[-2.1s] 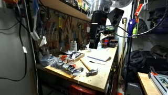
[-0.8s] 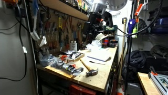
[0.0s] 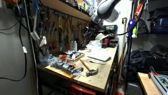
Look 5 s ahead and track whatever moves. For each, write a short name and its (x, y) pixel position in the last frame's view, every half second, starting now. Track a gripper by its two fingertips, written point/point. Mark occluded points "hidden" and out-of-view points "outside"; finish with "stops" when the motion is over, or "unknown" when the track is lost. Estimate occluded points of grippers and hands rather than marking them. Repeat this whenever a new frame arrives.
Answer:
gripper: (88, 37)/(83, 38) (96, 38)/(90, 38) (100, 37)/(94, 37) (102, 35)/(96, 37) (109, 37)/(102, 39) (110, 40)/(102, 42) (110, 40)/(103, 42) (112, 43)/(105, 44) (111, 46)/(105, 47) (111, 48)/(104, 48) (110, 49)/(103, 49)

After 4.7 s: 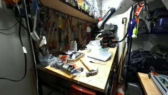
white dustpan with blue edge: (100, 55) (100, 55) (100, 55) (100, 55) (100, 55) (100, 54) (100, 51) (98, 47) (93, 45) (85, 45) (80, 46)
gripper: (111, 48)/(104, 49) (110, 49)/(103, 50) (110, 50)/(103, 51) (107, 53)/(104, 53) (104, 52)/(104, 52) (103, 50)/(103, 50) (104, 48)/(104, 48) (103, 45)/(103, 45) (100, 44)/(100, 44) (93, 45)/(93, 45) (88, 46)/(88, 46)

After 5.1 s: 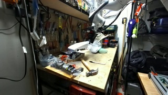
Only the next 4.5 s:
white dustpan with blue edge: (80, 46) (78, 46) (75, 48) (72, 49) (73, 50) (76, 51) stops
gripper: (88, 46)/(88, 46) (86, 47)/(86, 47) (82, 49)/(82, 49) (80, 49)/(80, 49) (82, 49)/(82, 48) (86, 47)/(84, 46) (90, 45)/(87, 43) (97, 41)/(91, 39) (104, 39)/(97, 38) (108, 38)/(101, 37)

